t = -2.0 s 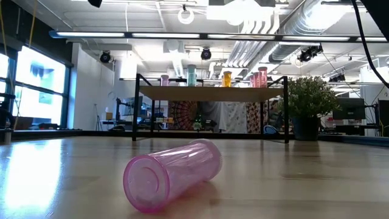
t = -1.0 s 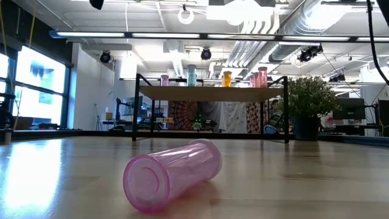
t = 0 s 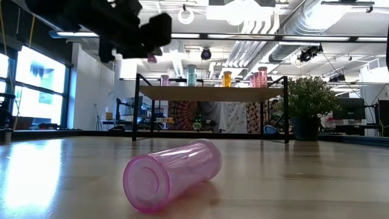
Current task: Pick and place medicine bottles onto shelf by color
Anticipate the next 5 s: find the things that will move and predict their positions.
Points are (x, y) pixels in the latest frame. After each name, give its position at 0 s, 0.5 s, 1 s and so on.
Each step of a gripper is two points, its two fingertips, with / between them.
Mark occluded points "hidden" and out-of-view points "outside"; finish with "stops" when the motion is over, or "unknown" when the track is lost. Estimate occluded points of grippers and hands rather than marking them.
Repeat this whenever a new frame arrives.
purple medicine bottle: (151, 52) (156, 67) (159, 75) stops
robot's left gripper: (155, 53)/(161, 52) (159, 67)/(166, 67) (162, 79)/(168, 79) (161, 81)/(167, 80) (159, 81)/(170, 81) (158, 80)/(171, 80) (159, 77)/(171, 76) (159, 66)/(171, 66) (155, 51)/(167, 50) (156, 3)/outside (158, 31)/(160, 23)

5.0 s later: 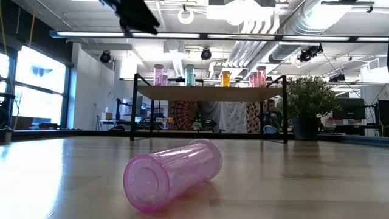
robot's left gripper: (158, 31)/(160, 23) (158, 70)/(158, 66) (158, 77)/(158, 74) (157, 77)/(160, 75) (159, 75)/(162, 73) (156, 69)/(160, 65) (159, 44)/(161, 36) (159, 32)/(154, 21) (148, 34)/(140, 21) (146, 30)/(138, 16) (140, 21)/(130, 3)
robot's right gripper: outside outside outside outside outside outside/(238, 0) outside/(248, 7) outside/(260, 9) (269, 0)/(290, 14) outside/(379, 13) outside

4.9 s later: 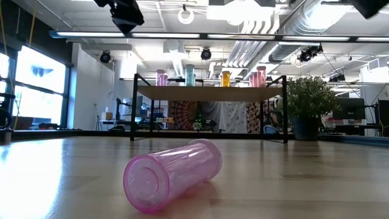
amber medicine bottle: hidden hidden hidden hidden hidden (327, 7) (251, 4) hidden hidden hidden hidden
robot's left gripper: (142, 23)/(132, 7) (133, 13)/outside (134, 9)/outside (140, 8)/outside (141, 6)/outside (141, 2)/outside outside outside outside outside outside
robot's right gripper: outside outside outside outside outside outside/(322, 15) (237, 13)/(237, 18) (216, 6)/(214, 3) outside outside outside

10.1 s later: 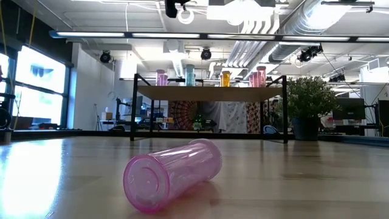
amber medicine bottle: hidden hidden hidden hidden (242, 23) (235, 42) (229, 58) (227, 69) (227, 74) stops
robot's left gripper: outside outside outside outside outside (185, 4)/outside (185, 4)/outside (185, 8)/(192, 1) stops
robot's right gripper: outside outside outside outside (236, 19)/(239, 23) (229, 35)/(233, 39) (222, 48)/(226, 50) (222, 64)/(226, 65) (222, 70)/(226, 71) (223, 72)/(228, 73) (221, 72)/(229, 73)

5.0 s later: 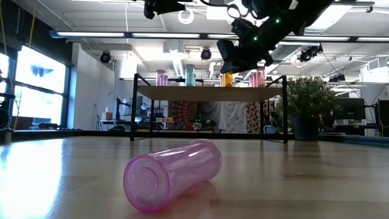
pinkish-purple medicine bottle: (173, 173) (173, 173) (173, 173) (173, 173) (173, 173) (173, 173) (173, 173) (174, 173) (182, 172) (193, 173) (154, 124)
robot's left gripper: (185, 8)/(192, 1) (185, 8)/(192, 1) (166, 5)/outside (143, 18)/(146, 3) (136, 12)/outside (132, 16)/(131, 2) (128, 24)/(126, 15) (123, 18)/(122, 8) (123, 18)/(121, 8) stops
robot's right gripper: (221, 72)/(229, 73) (217, 60)/(226, 61) (217, 22)/(226, 31) outside outside outside outside (157, 72)/(217, 91) (178, 147)/(238, 163) (184, 167)/(230, 179) (166, 140)/(187, 148)

